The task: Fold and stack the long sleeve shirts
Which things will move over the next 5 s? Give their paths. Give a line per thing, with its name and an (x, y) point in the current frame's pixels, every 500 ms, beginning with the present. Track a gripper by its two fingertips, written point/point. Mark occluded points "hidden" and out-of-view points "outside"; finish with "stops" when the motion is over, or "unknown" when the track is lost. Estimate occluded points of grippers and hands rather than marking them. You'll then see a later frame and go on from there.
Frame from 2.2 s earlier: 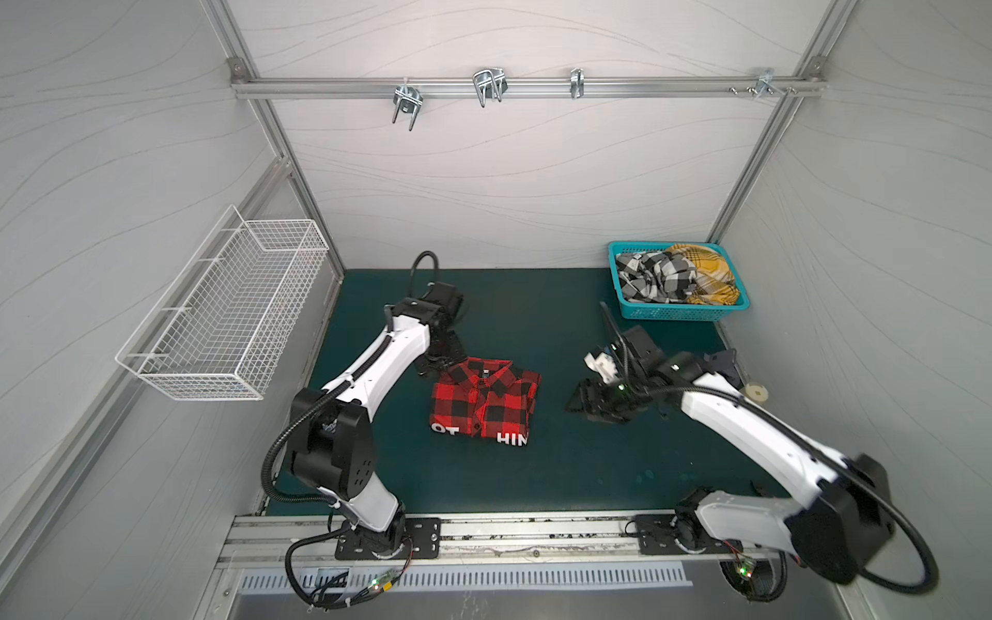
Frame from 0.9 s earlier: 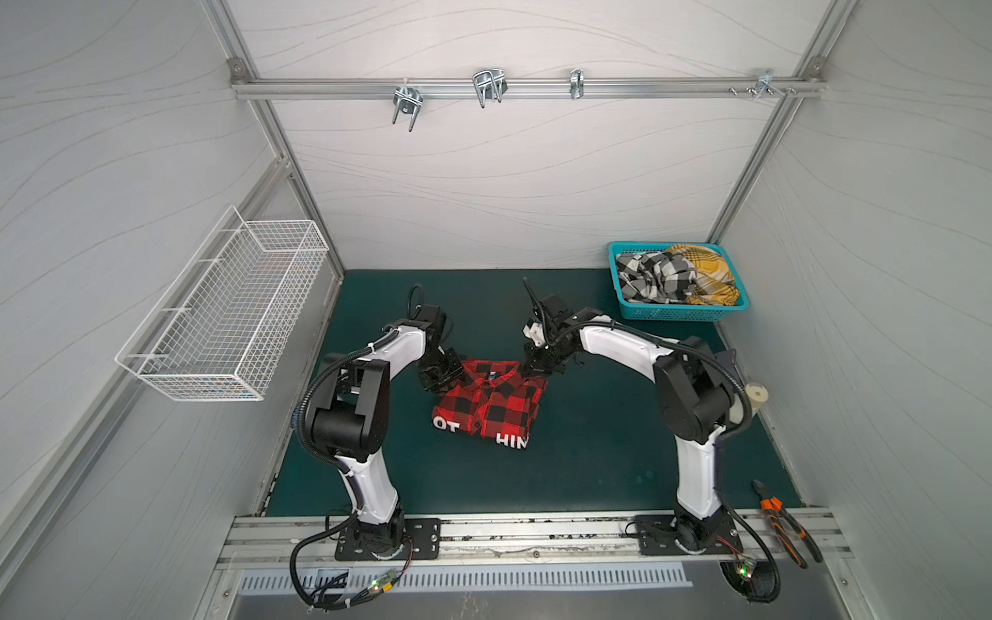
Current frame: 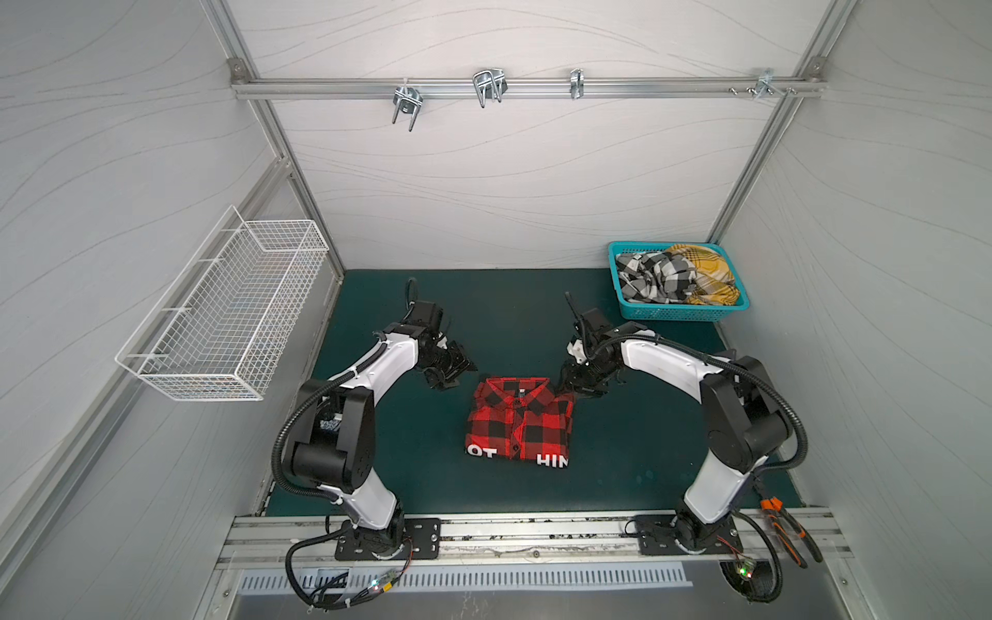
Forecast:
left gripper: (459, 384)/(477, 369) (462, 391)/(482, 376) (465, 386)/(484, 374) (470, 389)/(485, 379) (472, 389)/(486, 381) (474, 388)/(488, 381) (473, 388)/(485, 381) (462, 384)/(477, 377) (484, 405)/(498, 391) (481, 388)/(494, 377) (471, 420)/(485, 405)
right gripper: (556, 386)/(570, 395) (556, 388)/(570, 398) (555, 392)/(569, 401) (555, 392)/(569, 401) (557, 391)/(571, 401) (567, 388)/(580, 397) (563, 384)/(575, 394) (561, 378)/(573, 389) (564, 409)/(575, 422) (560, 391)/(572, 403) (560, 423)/(570, 437)

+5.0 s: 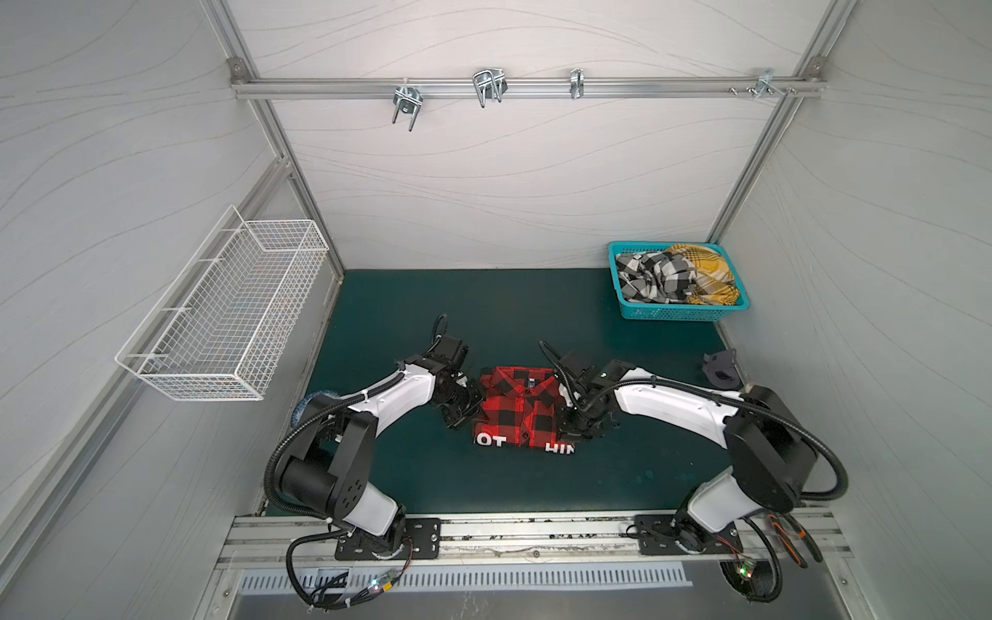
left gripper: (471, 420)/(485, 405) (471, 420)/(485, 405) (466, 390)/(480, 376) (471, 392)/(486, 381) (499, 389)/(513, 380) (499, 397)/(514, 389) (483, 390)/(498, 380) (463, 396)/(477, 382) (471, 411)/(482, 397) (477, 408)/(488, 394) (472, 393)/(483, 379)
right gripper: (560, 423)/(570, 437) (563, 412)/(573, 425) (566, 393)/(578, 405) (563, 388)/(576, 399) (551, 383)/(565, 392) (545, 388)/(561, 395) (557, 383)/(571, 392) (573, 396)/(584, 409) (579, 418)/(590, 431) (581, 420)/(592, 432) (588, 418)/(599, 431)

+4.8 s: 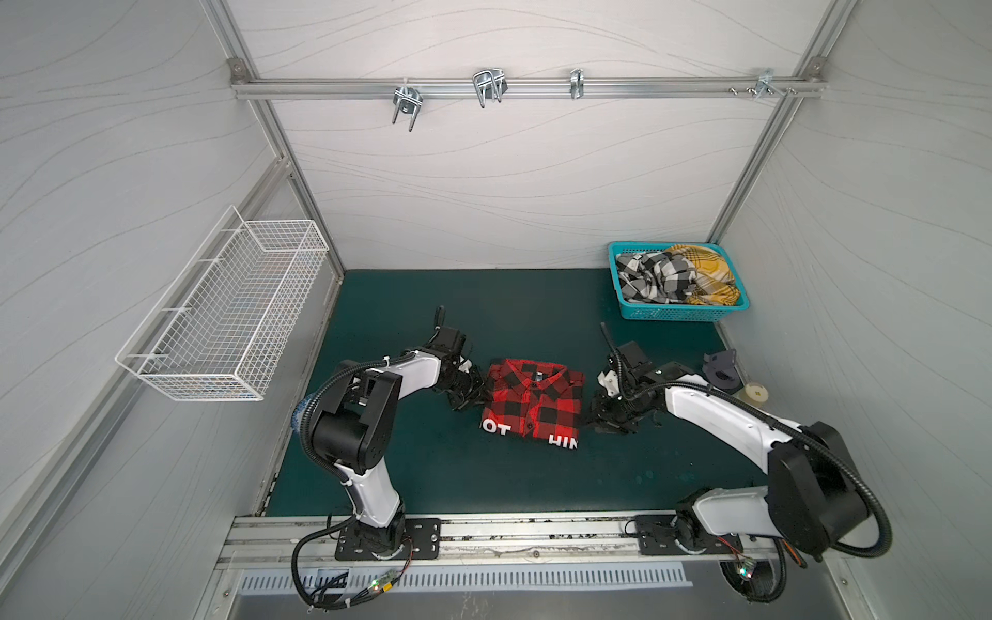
red and black plaid shirt: (533, 401) (507, 380) (436, 332) (401, 321) (388, 319) stops
left gripper: (481, 405)/(491, 391) (460, 375)/(470, 361) (405, 326)/(415, 315) (372, 316)/(383, 307) (362, 315)/(374, 305) (372, 316)/(386, 307) (411, 327)/(428, 322) (419, 372)/(437, 369) (391, 369)/(415, 369) (396, 369)/(419, 368) (405, 367)/(427, 366)
right gripper: (586, 417)/(597, 431) (591, 419)/(603, 431) (591, 419)/(603, 431) (584, 419)/(595, 431) (582, 419)/(592, 431) (587, 404)/(600, 415) (607, 371)/(619, 383) (641, 372)/(648, 388) (669, 373)/(688, 374) (657, 375)/(673, 375) (627, 361)/(635, 377)

